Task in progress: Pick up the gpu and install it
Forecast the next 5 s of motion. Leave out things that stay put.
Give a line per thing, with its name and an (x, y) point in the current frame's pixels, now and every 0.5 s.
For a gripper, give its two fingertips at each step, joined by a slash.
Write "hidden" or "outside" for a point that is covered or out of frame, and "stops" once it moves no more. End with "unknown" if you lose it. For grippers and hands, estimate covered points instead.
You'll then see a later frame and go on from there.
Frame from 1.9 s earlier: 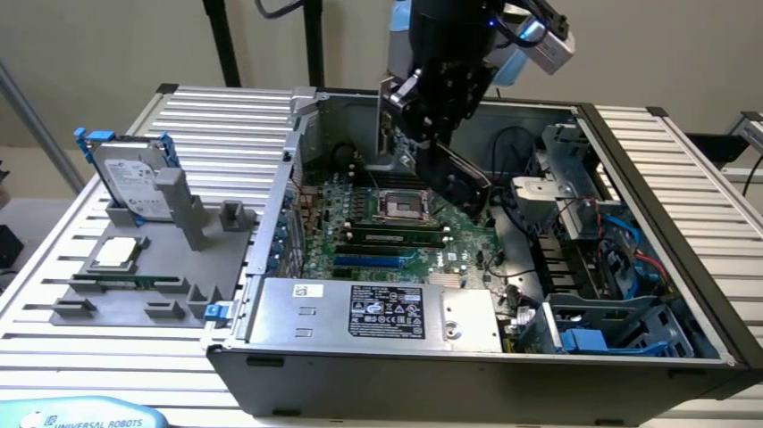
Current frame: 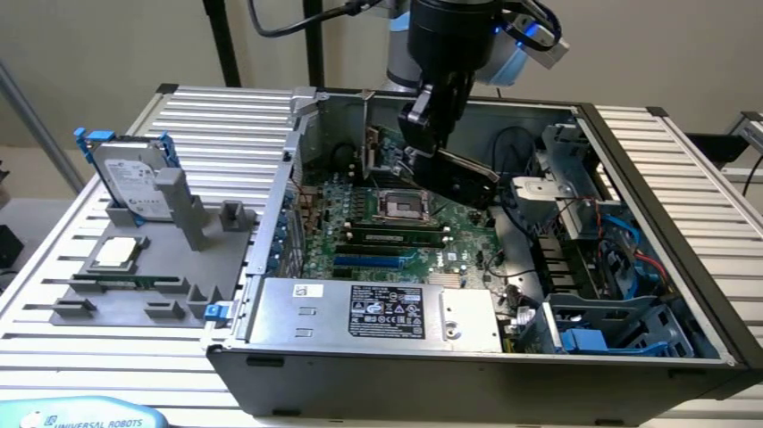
graphics card with black cooler: (432, 169) (431, 171) (430, 173) (429, 176) (426, 178) (423, 182) (419, 185) (414, 189) (406, 197) (397, 205) (388, 212)
black two-finger gripper: (426, 157)/(434, 150) (426, 160)/(433, 153) (426, 164)/(431, 156) (426, 167)/(430, 159) (425, 170)/(428, 162) (423, 174)/(426, 166) (421, 178)/(423, 169) (418, 183)/(419, 174) (408, 192)/(409, 183) (398, 201)/(399, 192) (388, 210)/(389, 201)

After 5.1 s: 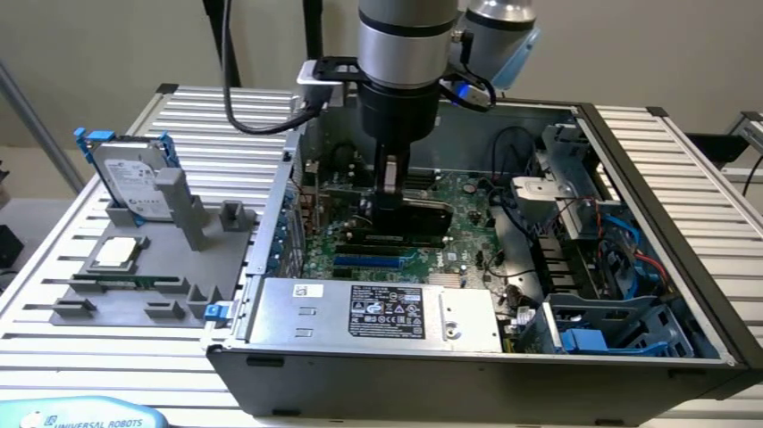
graphics card with black cooler: (386, 214) (382, 219) (377, 224) (373, 229) (369, 232) (367, 233) (365, 235) stops
black two-finger gripper: (386, 212)/(387, 203) (382, 217)/(383, 209) (378, 223)/(379, 214) (374, 228)/(375, 219) (371, 232)/(372, 222) (369, 234)/(370, 224) (367, 236)/(368, 226) stops

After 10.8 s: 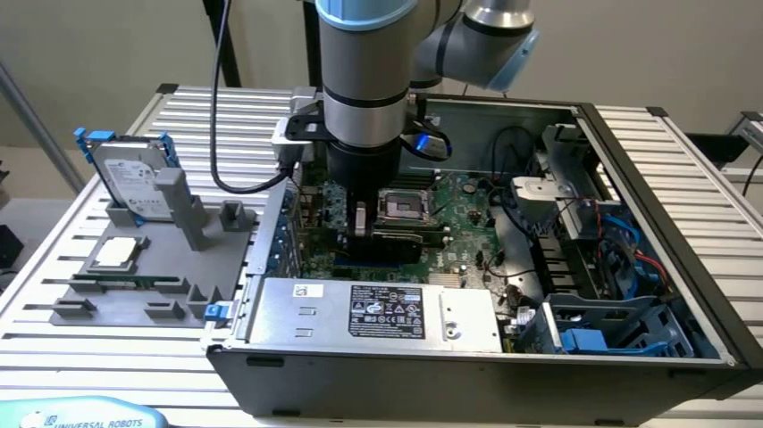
black two-finger gripper: (360, 247)/(361, 238) (360, 247)/(361, 238) (360, 248)/(361, 238) (360, 248)/(361, 239) (360, 248)/(361, 239) (360, 249)/(361, 239) (359, 249)/(360, 239) (359, 247)/(360, 236) (360, 236)/(361, 222) (361, 223)/(362, 207) (361, 212)/(362, 196)

